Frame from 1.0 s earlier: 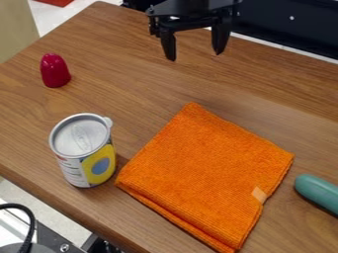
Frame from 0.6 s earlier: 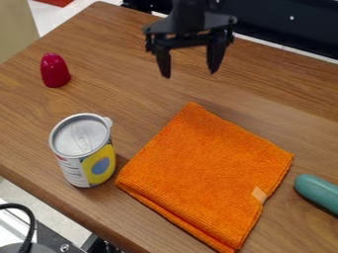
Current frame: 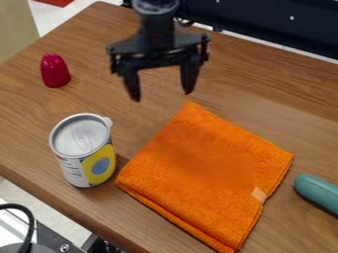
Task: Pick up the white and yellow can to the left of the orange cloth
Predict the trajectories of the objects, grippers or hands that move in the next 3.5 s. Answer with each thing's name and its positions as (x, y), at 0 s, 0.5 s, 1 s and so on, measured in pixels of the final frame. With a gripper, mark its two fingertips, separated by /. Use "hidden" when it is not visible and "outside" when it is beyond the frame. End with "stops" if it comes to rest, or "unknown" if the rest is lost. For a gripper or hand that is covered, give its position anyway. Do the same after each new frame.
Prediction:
white and yellow can: (84, 150) (84, 150) (84, 150) (91, 131) (96, 120) (105, 109) (117, 93) (126, 80)
black robot gripper: (137, 101)/(187, 94) (95, 149)/(154, 142) (72, 176)/(133, 170) (65, 176)/(121, 171) (64, 167)/(115, 163) (81, 135)/(130, 131) (95, 115)/(141, 111) (105, 97)/(150, 92)

